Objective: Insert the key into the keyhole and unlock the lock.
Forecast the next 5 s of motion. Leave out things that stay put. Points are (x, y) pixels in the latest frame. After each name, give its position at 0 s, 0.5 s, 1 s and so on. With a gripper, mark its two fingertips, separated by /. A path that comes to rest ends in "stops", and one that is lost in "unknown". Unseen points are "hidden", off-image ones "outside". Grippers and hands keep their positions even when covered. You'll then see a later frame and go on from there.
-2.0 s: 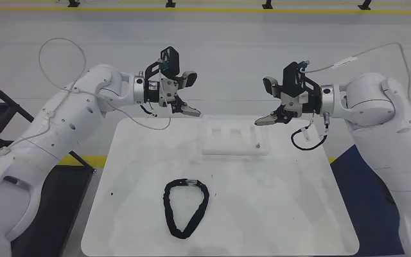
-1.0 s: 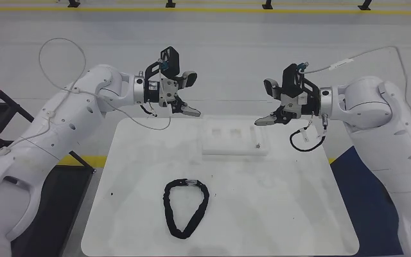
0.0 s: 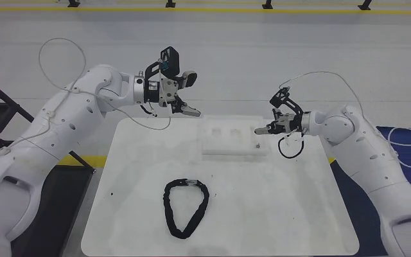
small silver key: (258, 145) (258, 145) (258, 145) hidden hidden hidden hidden hidden hidden hidden (246, 129)
robot's right gripper: (255, 132)/(271, 115) (251, 135)/(272, 130) (250, 137)/(273, 135) (249, 138)/(273, 136) (241, 145)/(269, 142) (247, 145)/(262, 144) (251, 146)/(260, 146) (256, 148)/(257, 148) (256, 142)/(257, 143) (249, 134)/(249, 134) (245, 131)/(246, 131)

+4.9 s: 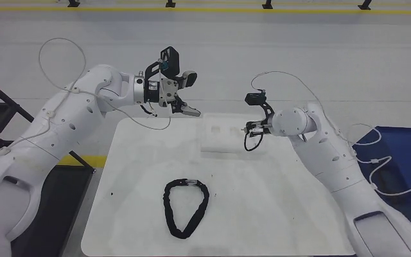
small silver key: (245, 130) (250, 125) (262, 127) stops
robot's left gripper: (195, 76)/(199, 115) (195, 76)/(199, 115) (195, 76)/(199, 115) (195, 76)/(199, 115) (187, 103)/(191, 139) (190, 134)/(190, 167) (192, 151)/(190, 183) (193, 151)/(192, 183) (187, 162)/(184, 196) (189, 163)/(186, 197) (193, 176)/(192, 184)
robot's right gripper: (244, 130)/(245, 130) (249, 126)/(250, 126) (263, 129)/(263, 129) stops

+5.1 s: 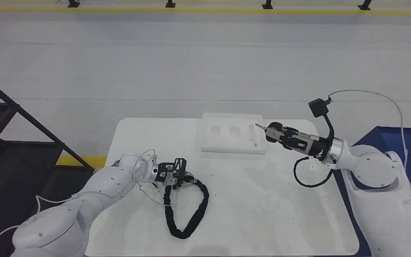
small silver key: (263, 128) (261, 131) (257, 141) (254, 152) (252, 159) (249, 167) (250, 165) (251, 161) (251, 160) (250, 159) (247, 159)
black chain lock: (186, 207) (192, 196) (204, 183) (213, 174) (218, 170) (223, 165) (227, 166) (231, 168) stops
robot's left gripper: (192, 179)/(192, 180) (198, 169)/(198, 170) (213, 158)/(213, 159) (229, 152)/(229, 153) (233, 149)/(233, 150) (233, 146)/(233, 148) (237, 148)/(237, 149) (242, 151)/(241, 152) (242, 152)/(242, 153) (243, 152)/(243, 154) (245, 155)/(244, 156)
robot's right gripper: (264, 130)/(264, 130) (264, 130)/(264, 130) (258, 140)/(258, 140) (254, 157)/(254, 157) (253, 157)/(254, 157) (250, 168)/(250, 168) (248, 166)/(248, 166) (251, 161)/(252, 161) (250, 160)/(251, 160) stops

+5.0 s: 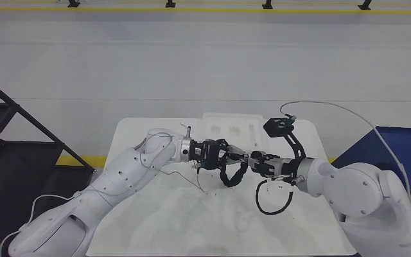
small silver key: (247, 159) (246, 155) (243, 154) (240, 154) (237, 154) (236, 157) (236, 158) (235, 158) (235, 159) (234, 158) (235, 148)
black chain lock: (234, 170) (228, 172) (224, 170) (220, 168) (217, 170) (218, 173) (218, 173) (218, 173) (218, 173) (220, 173) (219, 166)
robot's left gripper: (245, 155)/(244, 156) (237, 153)/(237, 154) (228, 146)/(228, 147) (227, 148)/(226, 149) (229, 153)/(229, 154) (229, 155)/(229, 156) (229, 156)/(229, 157) (229, 155)/(229, 157) (228, 155)/(228, 156) (229, 154)/(228, 156) (225, 145)/(225, 146)
robot's right gripper: (247, 160)/(248, 160) (235, 169)/(261, 153) (235, 185)/(261, 154) (241, 191)/(264, 154) (242, 184)/(248, 135) (241, 172)/(243, 142) (241, 160)/(241, 151) (234, 157)/(234, 157) (231, 157)/(232, 157) (230, 157)/(230, 157) (231, 169)/(253, 141)

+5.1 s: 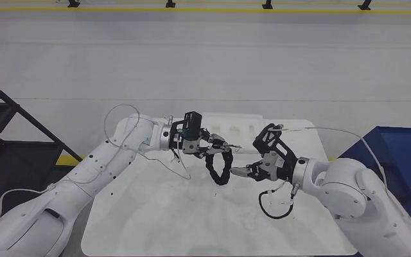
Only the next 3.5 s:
small silver key: (235, 146) (232, 144) (229, 142) (226, 149) (224, 170) (222, 191) (221, 199) (221, 199)
black chain lock: (219, 164) (220, 164) (221, 164) (222, 168) (224, 178) (226, 188) (227, 191) (227, 191)
robot's left gripper: (226, 145)/(226, 146) (230, 148)/(230, 149) (228, 145)/(228, 147) (212, 146)/(212, 147) (206, 164)/(206, 165) (212, 163)/(204, 188) (206, 118)/(198, 156) (192, 75)/(190, 119)
robot's right gripper: (231, 172)/(254, 142) (224, 172)/(242, 145) (230, 156)/(231, 155) (245, 162)/(246, 161) (243, 175)/(253, 160) (242, 179)/(261, 150) (240, 166)/(252, 129) (242, 138)/(250, 96)

